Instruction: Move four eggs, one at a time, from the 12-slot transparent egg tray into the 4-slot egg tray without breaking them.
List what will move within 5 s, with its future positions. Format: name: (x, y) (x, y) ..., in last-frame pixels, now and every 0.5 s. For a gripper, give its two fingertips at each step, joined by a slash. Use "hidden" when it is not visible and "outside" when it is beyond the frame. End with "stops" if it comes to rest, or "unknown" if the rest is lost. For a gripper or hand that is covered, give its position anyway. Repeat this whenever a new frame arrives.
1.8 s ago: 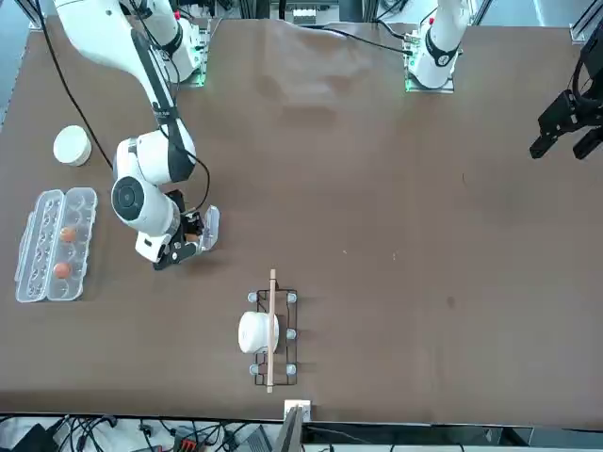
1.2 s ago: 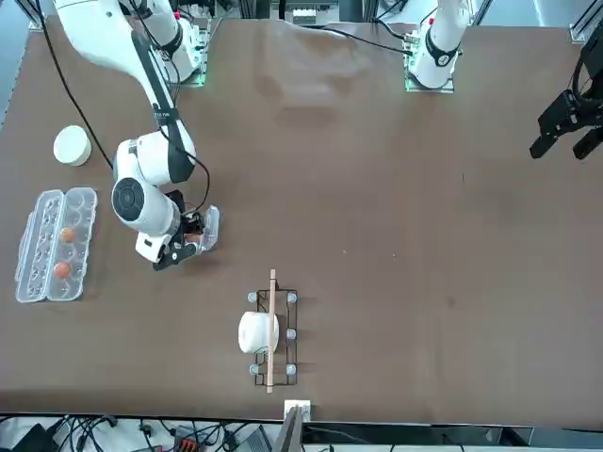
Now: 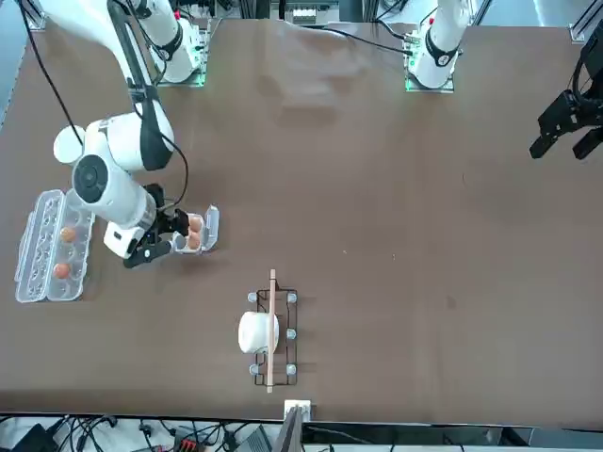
left gripper: (187, 234)/(170, 251) (160, 230)/(135, 248) (131, 215)/(101, 233) (101, 204)/(71, 227) (78, 211)/(53, 237) (66, 226)/(47, 258) (61, 242)/(48, 276) (65, 250)/(55, 283) stops

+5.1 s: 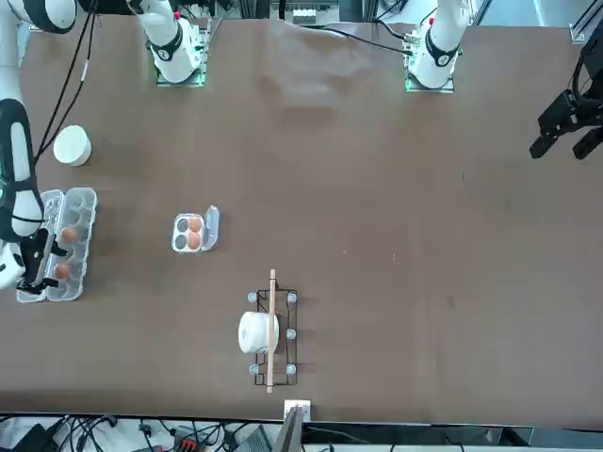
reddish-brown egg: (62, 270) (62, 270) (62, 270) (62, 270) (62, 270) (59, 267) (49, 256) (75, 245) (111, 234) (141, 226) (160, 222)
left gripper: (66, 253)/(58, 284) (69, 256)/(62, 284) (70, 259)/(63, 284) (68, 261)/(62, 282) (67, 261)/(62, 282) (64, 257)/(58, 279) (57, 245)/(49, 268) (83, 235)/(71, 257) (121, 225)/(105, 245) (150, 217)/(134, 235) (167, 214)/(153, 230)

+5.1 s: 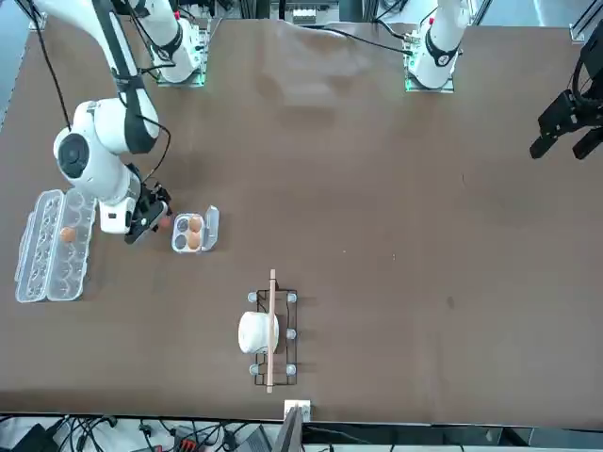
reddish-brown egg: (164, 221) (173, 222) (178, 223) stops
left gripper: (171, 213)/(156, 229) (180, 214)/(166, 230) (185, 215)/(171, 231) (187, 216)/(173, 232) (188, 217)/(174, 232) (191, 213)/(172, 233) (177, 211)/(157, 234) (128, 212)/(106, 237) (82, 203)/(62, 235) (74, 201)/(57, 234) (63, 202)/(52, 236)

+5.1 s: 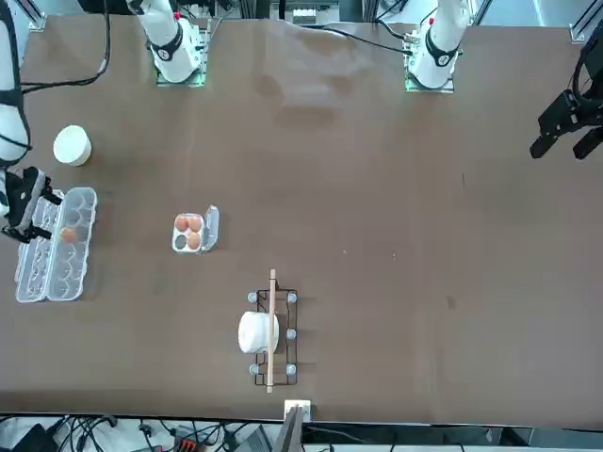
light brown egg: (68, 234) (68, 234) (68, 234) (68, 234) (68, 234) (69, 234) (70, 234) (70, 234) (57, 230) (77, 230) (108, 231)
left gripper: (60, 202)/(51, 236) (56, 214)/(50, 247) (63, 220)/(58, 251) (68, 223)/(64, 252) (71, 223)/(67, 248) (74, 222)/(70, 245) (74, 223)/(70, 244) (73, 224)/(69, 245) (61, 219)/(54, 241) (83, 219)/(73, 241) (116, 221)/(102, 242)

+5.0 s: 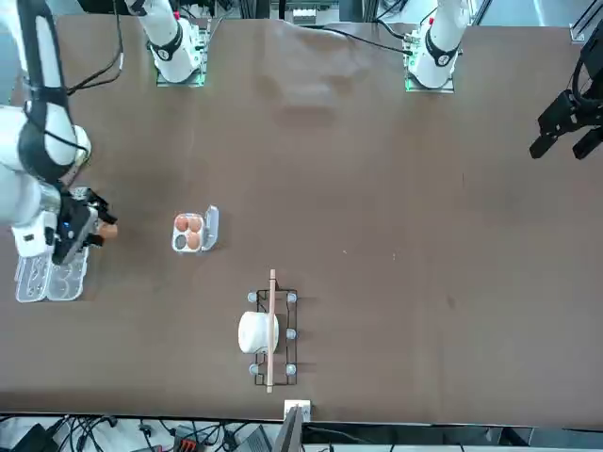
light brown egg: (108, 231) (148, 231) (165, 233) (173, 237) (178, 239) stops
left gripper: (116, 221)/(102, 242) (156, 223)/(142, 240) (172, 226)/(159, 242) (181, 229)/(168, 245) (187, 231)/(173, 248) (187, 231)/(174, 248) (188, 230)/(174, 248) (188, 228)/(171, 250) (183, 230)/(164, 251) (166, 227)/(141, 246) (148, 218)/(117, 233)

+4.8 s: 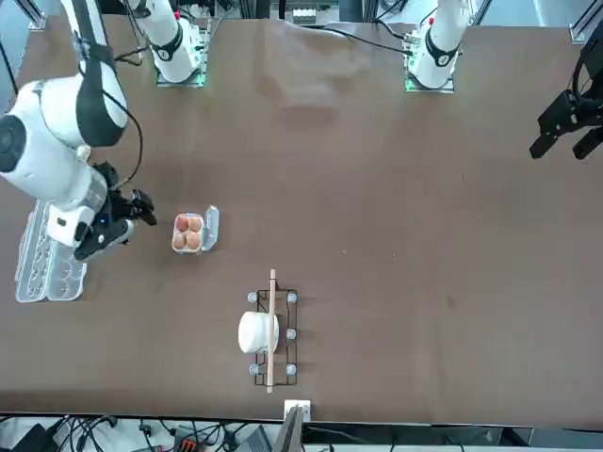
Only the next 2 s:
left gripper: (155, 224)/(126, 243) (141, 213)/(107, 222) (121, 183)/(86, 184) (107, 166)/(70, 164) (104, 160)/(66, 158)

